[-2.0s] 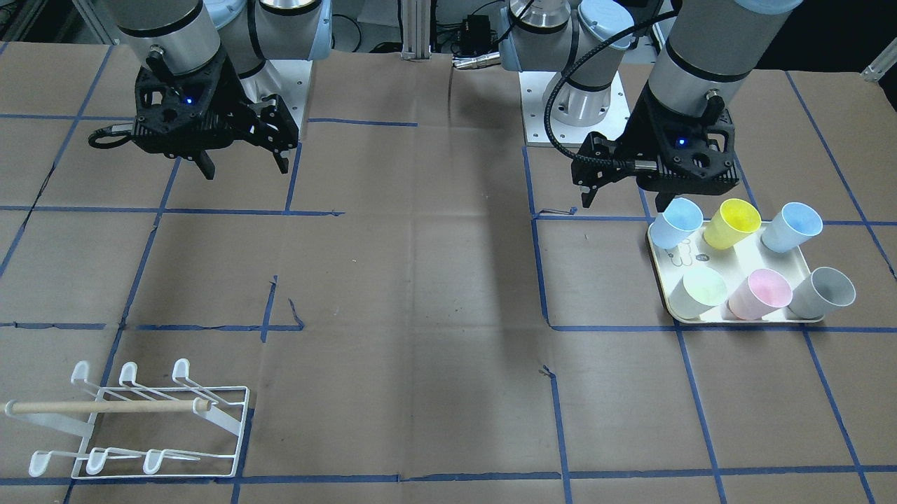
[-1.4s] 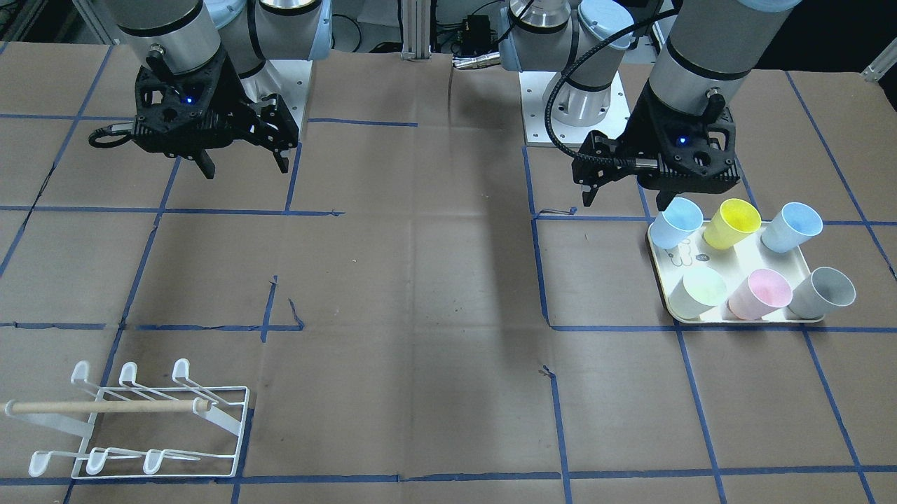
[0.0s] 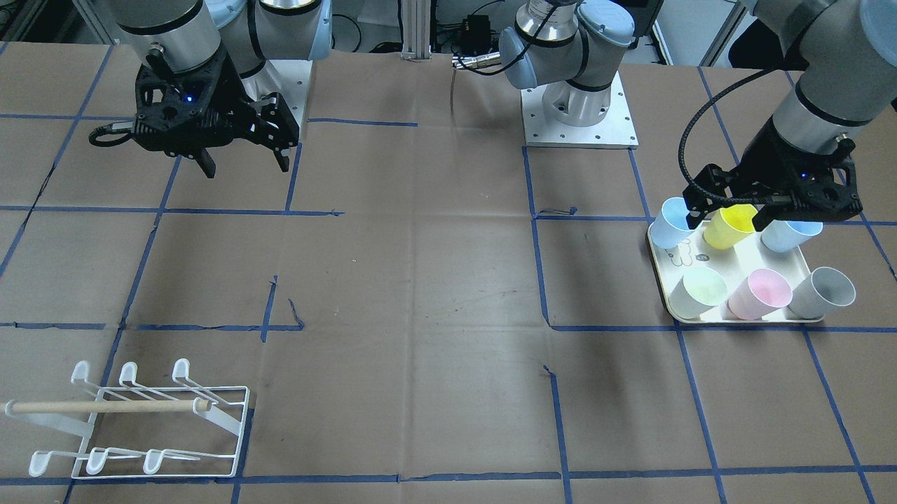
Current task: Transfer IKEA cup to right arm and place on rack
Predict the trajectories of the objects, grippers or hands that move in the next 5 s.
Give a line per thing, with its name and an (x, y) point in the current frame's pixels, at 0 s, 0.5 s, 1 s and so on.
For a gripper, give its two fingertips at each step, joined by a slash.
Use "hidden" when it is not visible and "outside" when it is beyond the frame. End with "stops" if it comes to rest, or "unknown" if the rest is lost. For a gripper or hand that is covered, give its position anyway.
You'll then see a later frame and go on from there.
white plastic cup: (697, 293) (697, 293) (697, 293) (697, 293) (696, 293) (695, 294) (712, 296) (729, 297) (735, 295) (741, 294) (695, 332)
robot's left gripper: (749, 225)/(688, 223) (744, 249)/(689, 249) (721, 274)/(671, 274) (710, 281)/(662, 281) (706, 281)/(661, 282) (702, 285)/(671, 286) (691, 288)/(690, 288) (728, 280)/(727, 280) (774, 244)/(773, 244) (737, 270)/(736, 269) (689, 297)/(688, 296)
robot's right gripper: (284, 168)/(217, 173) (286, 168)/(219, 173) (286, 168)/(219, 173) (282, 210)/(218, 205) (292, 225)/(258, 227) (318, 206)/(312, 219) (344, 200)/(339, 212) (361, 207)/(354, 214) (359, 219)/(351, 224) (349, 227)/(342, 240) (349, 234)/(343, 252)

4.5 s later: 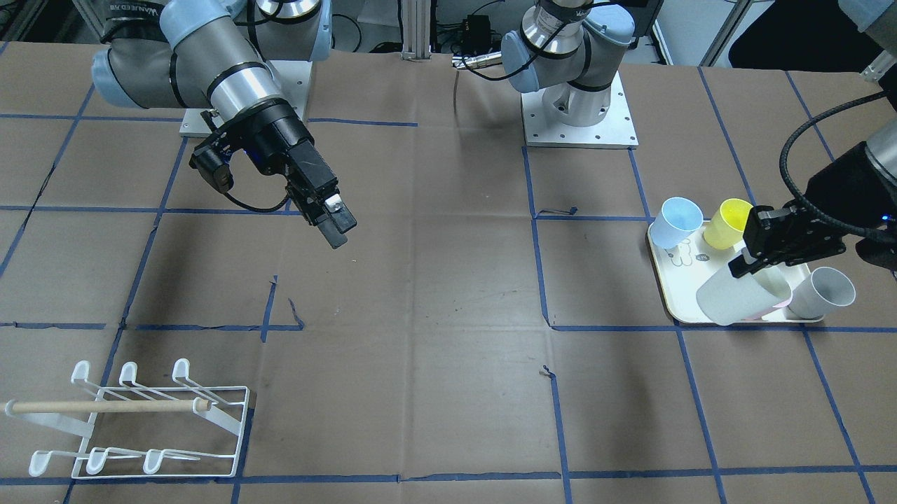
white plastic cup: (741, 294) (693, 334) (622, 339) (550, 335) (487, 313) (466, 304) (458, 298) (449, 293) stops
robot's left gripper: (735, 271)/(733, 271) (688, 299)/(687, 298) (615, 319)/(614, 318) (546, 298)/(545, 297) (484, 277)/(483, 275) (450, 262)/(448, 261) (448, 261)/(447, 260) (446, 260)/(445, 259) stops
robot's right gripper: (349, 228)/(342, 242) (349, 234)/(343, 252) (350, 224)/(344, 241) (350, 226)/(344, 242) (351, 235)/(345, 246) (351, 238)/(346, 246) (347, 239)/(350, 245) (363, 246)/(363, 252) (394, 253)/(389, 261) (407, 272)/(400, 277) (420, 293)/(411, 295)

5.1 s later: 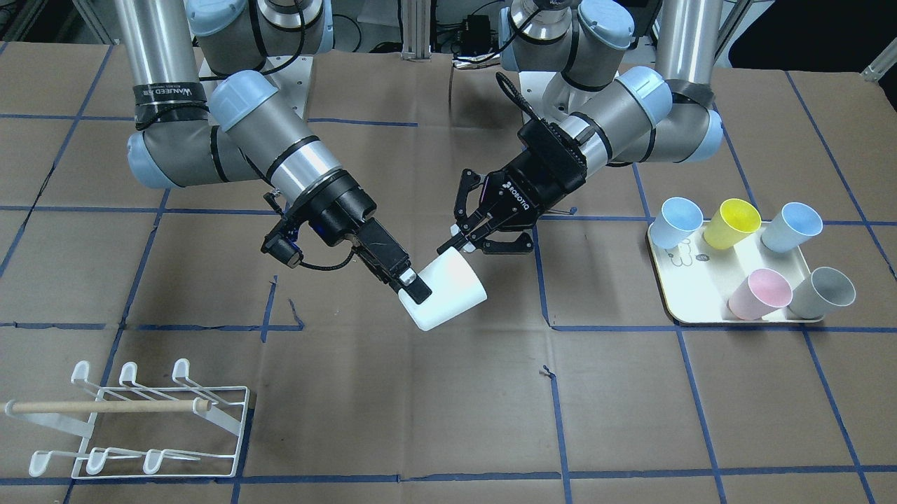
white plastic cup: (443, 290) (443, 290) (443, 290) (443, 290) (444, 290) (445, 290) (443, 291) (403, 310) (363, 329) (323, 348) (224, 393)
robot's left gripper: (440, 257)/(439, 256) (440, 257)/(439, 256) (440, 257)/(439, 255) (440, 257)/(439, 255) (441, 258)/(440, 256) (447, 267)/(443, 262) (463, 282)/(438, 255) (499, 285)/(448, 234) (544, 269)/(489, 221) (604, 309)/(538, 271) (652, 328)/(580, 318)
robot's right gripper: (424, 296)/(414, 297) (438, 300)/(425, 299) (441, 300)/(428, 300) (442, 301)/(430, 301) (444, 305)/(434, 304) (444, 304)/(435, 304) (445, 303)/(435, 303) (443, 303)/(434, 303) (402, 324)/(397, 324) (328, 354)/(314, 365) (243, 395)/(200, 410)

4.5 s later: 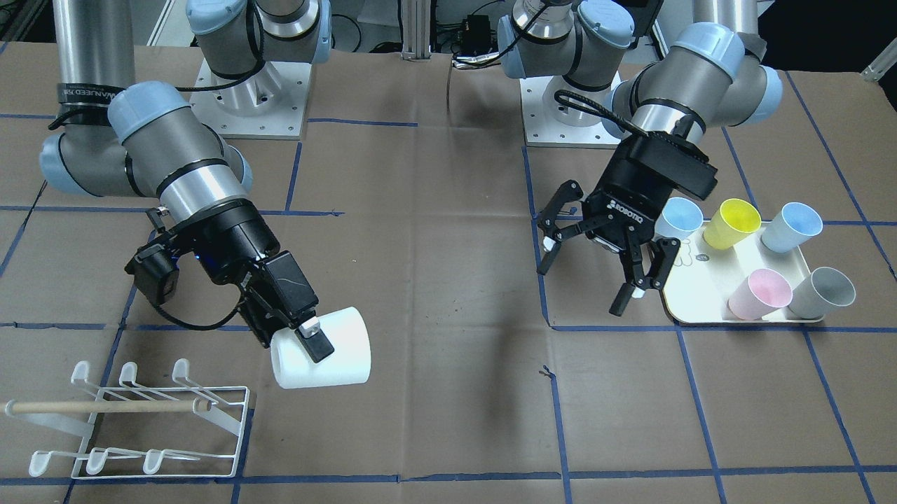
white plastic cup: (321, 349) (219, 395) (140, 446) (113, 477) (128, 476) (142, 469) (156, 462) (167, 457) stops
robot's left gripper: (608, 312)/(542, 275) (652, 326)/(580, 317) (649, 230)/(582, 230) (650, 186)/(585, 185) (676, 183)/(614, 181) (716, 162)/(663, 160) (719, 170)/(670, 170) (696, 199)/(650, 201) (686, 213)/(642, 215) (680, 211)/(642, 213) (660, 214)/(656, 214)
robot's right gripper: (326, 355)/(310, 367) (239, 397)/(194, 412) (146, 450)/(82, 463) (140, 492)/outside (151, 483)/(86, 498) (161, 468)/(100, 481) (170, 460)/(96, 477) (160, 451)/(71, 472) (146, 412)/(51, 431) (258, 365)/(195, 383) (296, 340)/(270, 348)

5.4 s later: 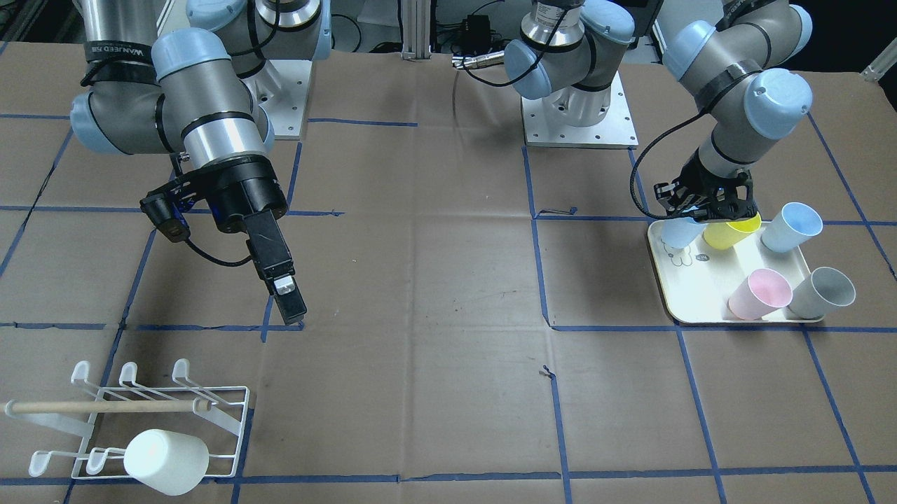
light blue plastic cup: (681, 225) (706, 242) (731, 259) (756, 275) (724, 312) (686, 352) (629, 357) (562, 343) (495, 328) (461, 321) (460, 321)
robot's left gripper: (670, 213)/(669, 213) (711, 205)/(710, 205) (770, 202)/(768, 202) (750, 245)/(749, 244) (713, 280)/(712, 279) (670, 309)/(669, 308) (625, 331)/(624, 330) (535, 290)/(534, 289) (469, 284)/(468, 283) (457, 288)/(456, 287) (456, 288)/(455, 287)
robot's right gripper: (296, 318)/(294, 323) (296, 292)/(304, 298) (296, 287)/(305, 293) (296, 286)/(305, 292) (297, 286)/(306, 292) (298, 289)/(307, 294) (297, 288)/(306, 294) (296, 290)/(305, 295) (298, 289)/(307, 295) (328, 277)/(332, 284) (367, 279)/(360, 287)

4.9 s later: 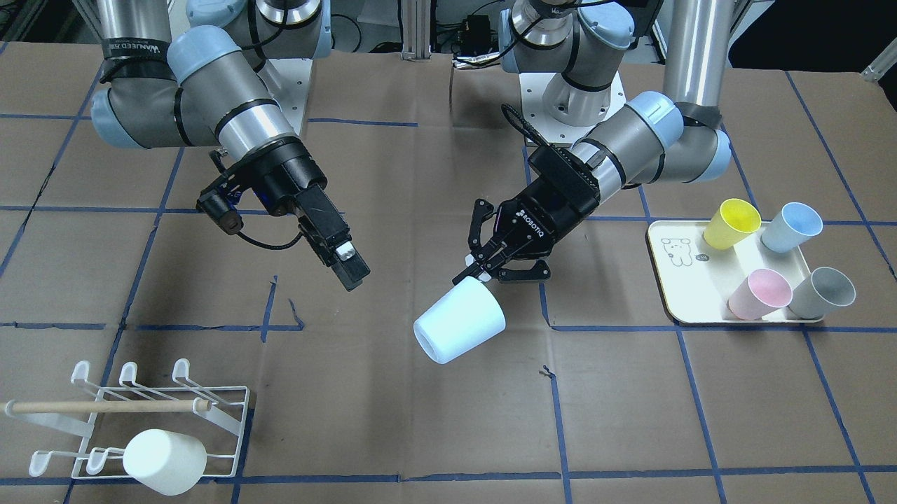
light blue plastic cup: (460, 321) (460, 321) (460, 321) (460, 321) (460, 321) (460, 320) (461, 319) (462, 318) (451, 324) (434, 334) (417, 344)
robot's left gripper: (456, 288)/(455, 287) (456, 288)/(455, 287) (456, 287)/(455, 286) (456, 288)/(455, 286) (456, 287)/(455, 286) (456, 287)/(455, 285) (456, 287)/(455, 285) (458, 288)/(455, 285) (477, 304)/(446, 269) (527, 304)/(474, 252) (602, 285)/(548, 234)
robot's right gripper: (361, 277)/(356, 286) (404, 291)/(391, 298) (421, 308)/(405, 313) (449, 323)/(429, 328) (461, 328)/(439, 333) (461, 329)/(440, 334) (462, 334)/(444, 337) (463, 335)/(446, 338) (463, 335)/(446, 339) (462, 336)/(445, 340) (430, 355)/(411, 361)

